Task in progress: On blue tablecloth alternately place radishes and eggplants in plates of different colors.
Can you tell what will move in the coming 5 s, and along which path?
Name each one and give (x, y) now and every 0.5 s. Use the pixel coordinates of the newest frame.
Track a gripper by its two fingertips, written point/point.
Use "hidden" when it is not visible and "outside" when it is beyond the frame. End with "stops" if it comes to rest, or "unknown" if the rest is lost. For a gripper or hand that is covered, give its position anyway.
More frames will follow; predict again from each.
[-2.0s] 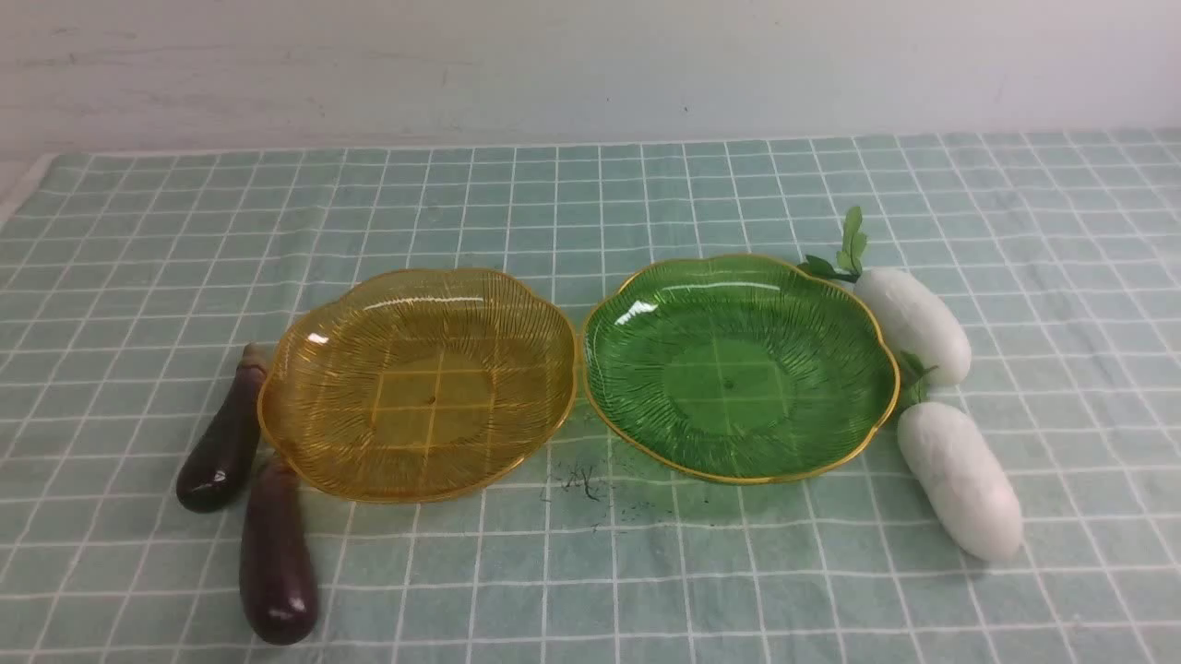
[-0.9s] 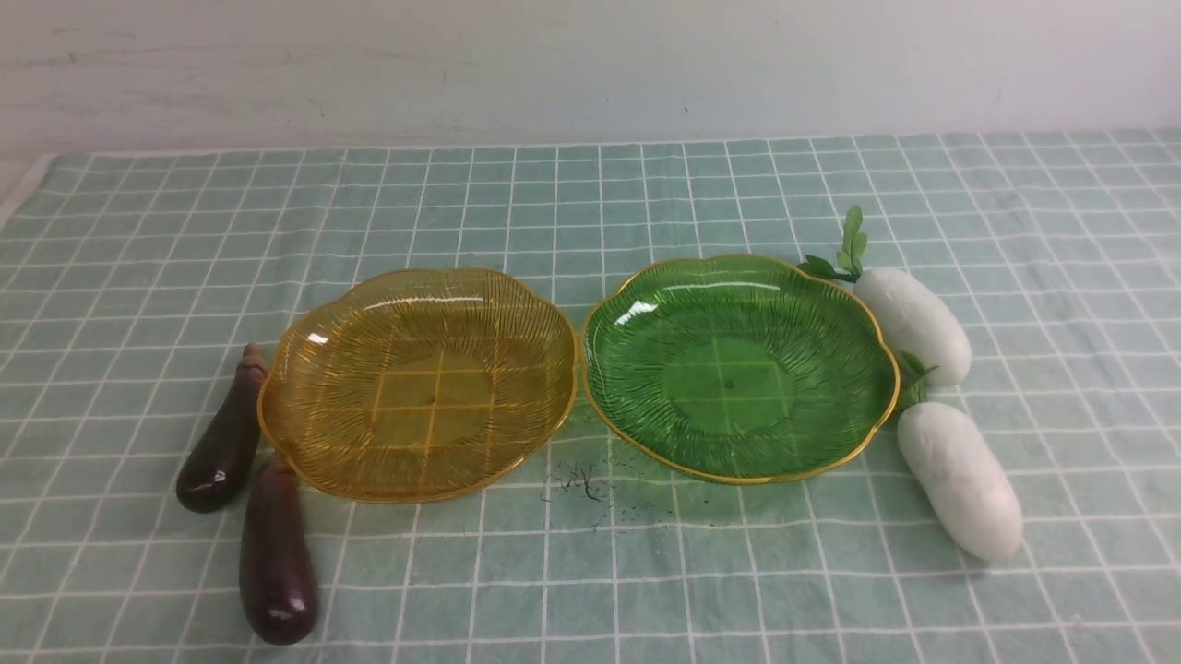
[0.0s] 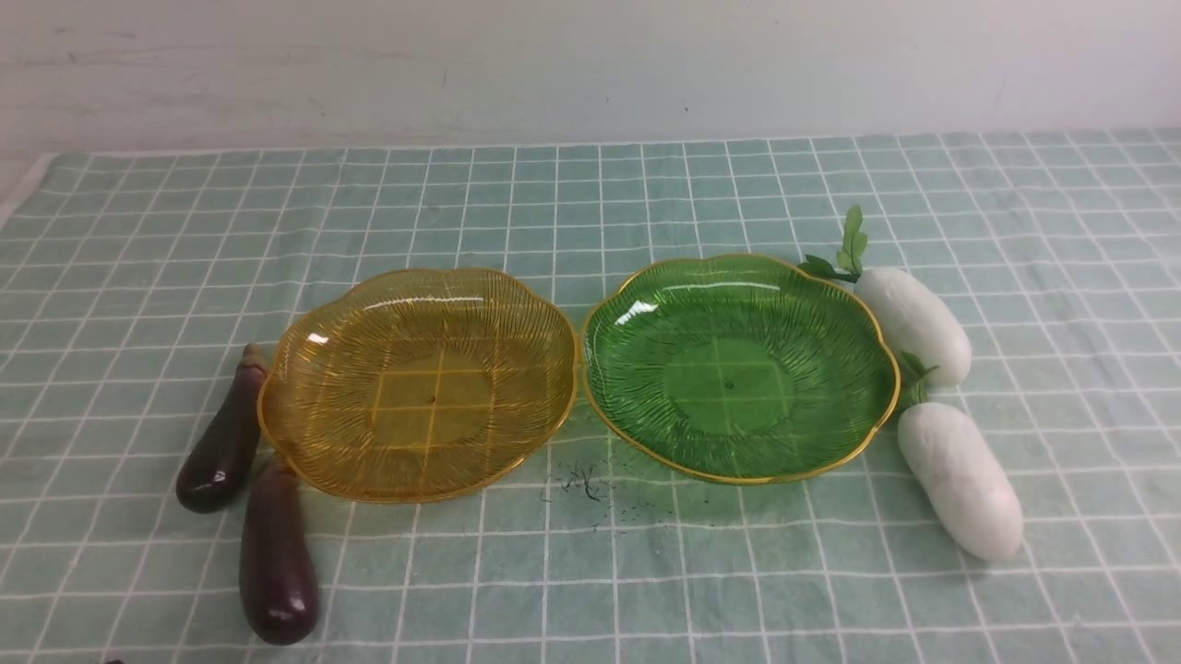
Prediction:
white radish with leaves: (960, 478) (960, 478) (960, 478) (960, 478) (963, 473) (982, 447) (972, 420) (851, 387) (730, 354) (666, 337) (677, 344)
robot's left gripper: outside (145, 625)/(145, 625) (210, 568)/(210, 568) outside stops
robot's right gripper: outside outside outside (1076, 561)/(1083, 560) (959, 466)/(1014, 451) (943, 536)/(1007, 518) (963, 467)/(1029, 455) (830, 368)/(887, 368) (829, 359)/(911, 345) (914, 314)/(993, 284) (904, 337)/(972, 310)

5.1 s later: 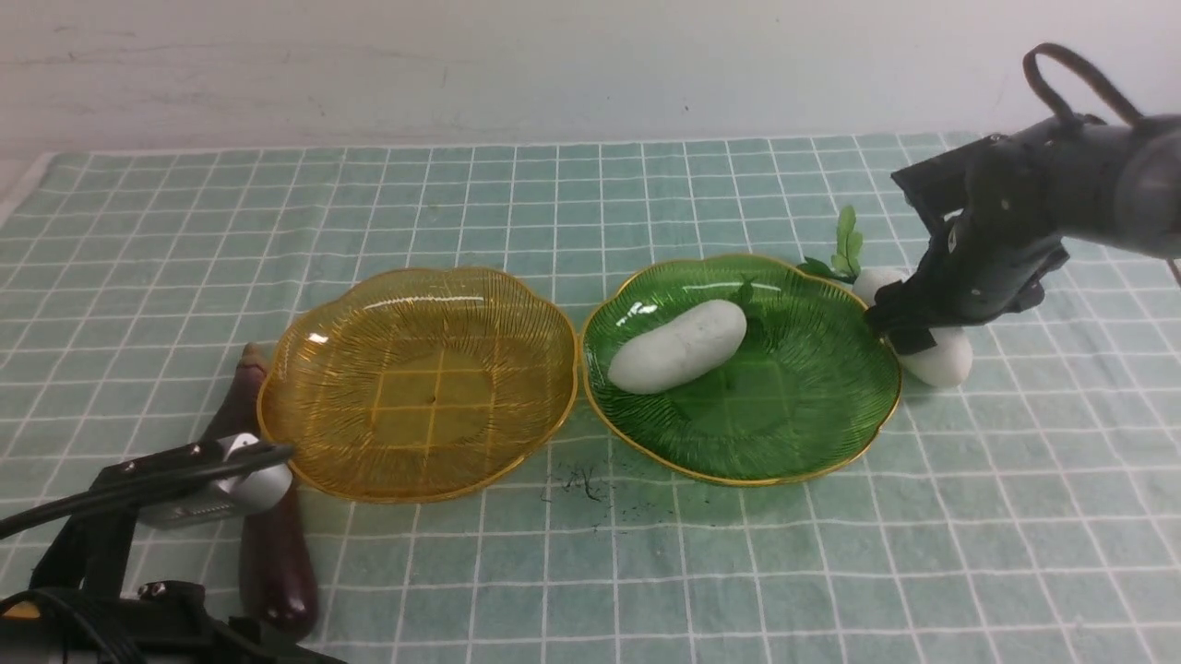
white radish with leaves: (679, 345) (677, 343) (670, 344) (662, 346) stops
white radish with leaves: (910, 321) (917, 323) (871, 340) (825, 357) (779, 374) stops
purple eggplant: (277, 555) (277, 555) (277, 555) (277, 555) (277, 555) (277, 555) (271, 561) (199, 578) (314, 428) (427, 381) (382, 401)
robot's left gripper: outside outside outside outside (221, 599)/(289, 591) (194, 581)/(268, 557) (246, 588)/(297, 569) outside/(162, 661) (272, 443)/(326, 434) (398, 370)/(450, 369) (314, 304)/(388, 309)
robot's right gripper: (905, 345)/(971, 318) (918, 355)/(970, 333) (973, 279)/(1040, 264) (789, 392)/(843, 387) (797, 338)/(889, 327) (970, 441)/(1059, 427) (1044, 575)/(1132, 553) (1037, 579)/(1122, 554) (1038, 575)/(1057, 567) (1138, 610)/(1138, 610) outside

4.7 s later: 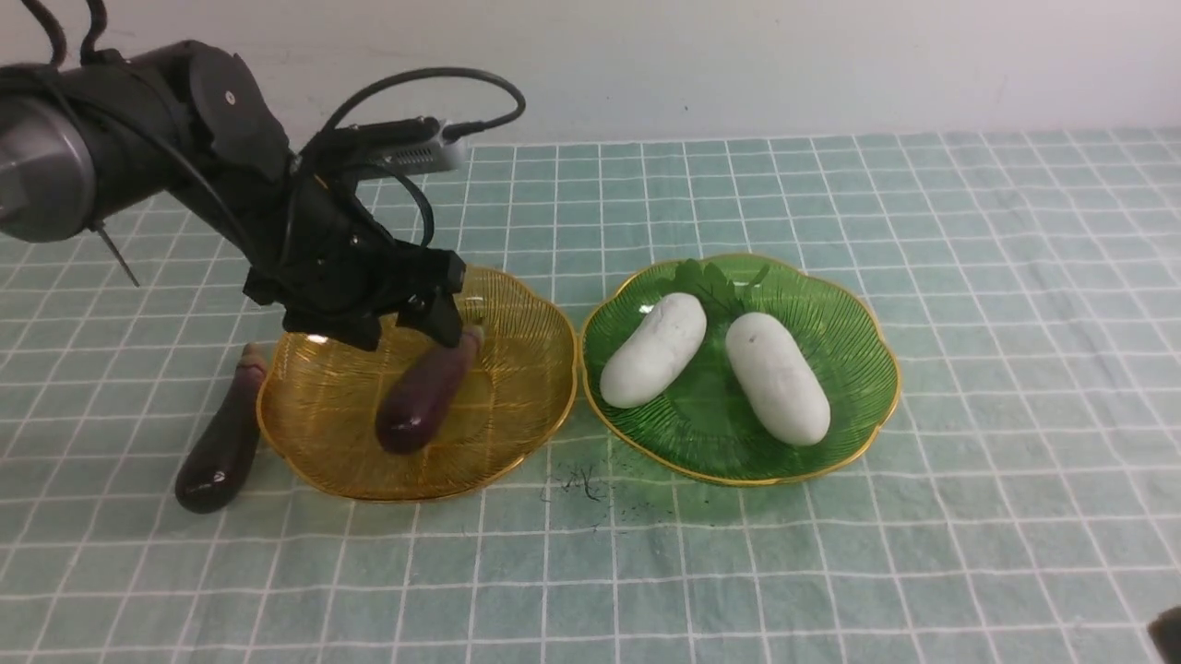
purple eggplant: (426, 393) (352, 406) stops
dark purple eggplant: (223, 441) (223, 441) (223, 441) (215, 440) (191, 409) (234, 326) (403, 367) (448, 416) (460, 417) (471, 419) (472, 419)
robot's left gripper: (392, 347)/(456, 345) (211, 338)/(293, 342) (165, 448)/(245, 449) (151, 478)/(232, 482) (143, 486)/(194, 489) (234, 394)/(285, 387) (349, 408)/(408, 405) (346, 412)/(410, 408) (346, 415)/(408, 412) (352, 423)/(353, 423) (300, 353)/(300, 353)
robot's right gripper: (1167, 640)/(1167, 639) outside outside outside outside outside outside outside outside outside outside

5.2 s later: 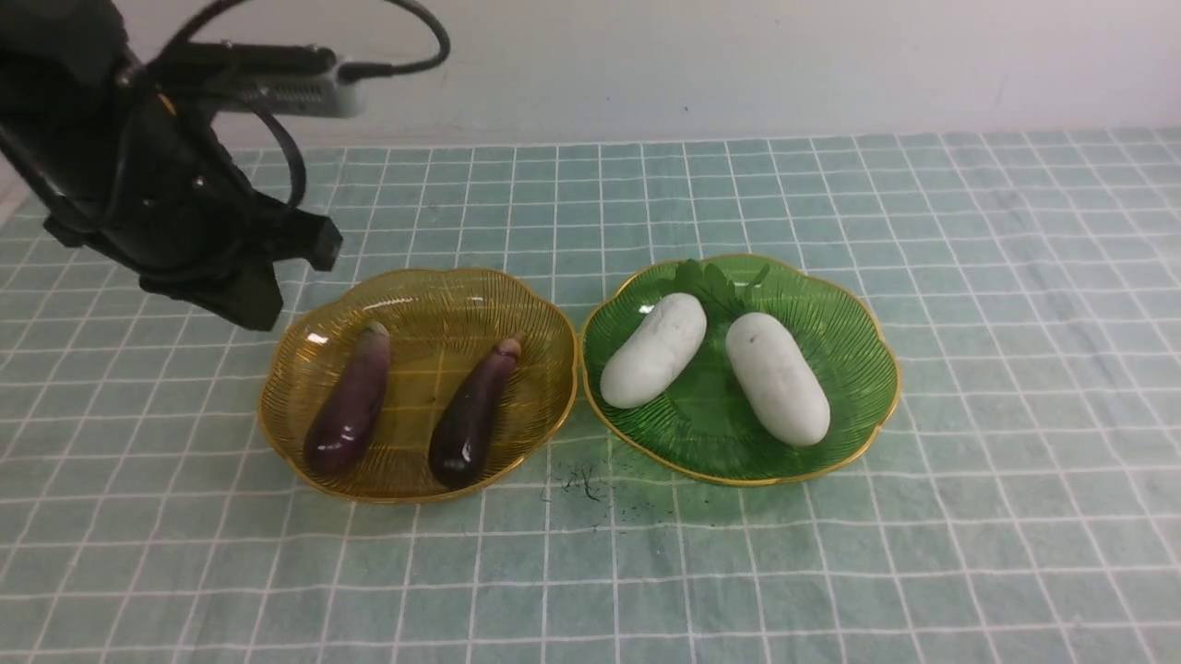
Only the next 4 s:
robot's left gripper: (262, 310)/(262, 310) (115, 252)/(115, 252) outside outside outside (51, 637)/(51, 637) outside outside outside

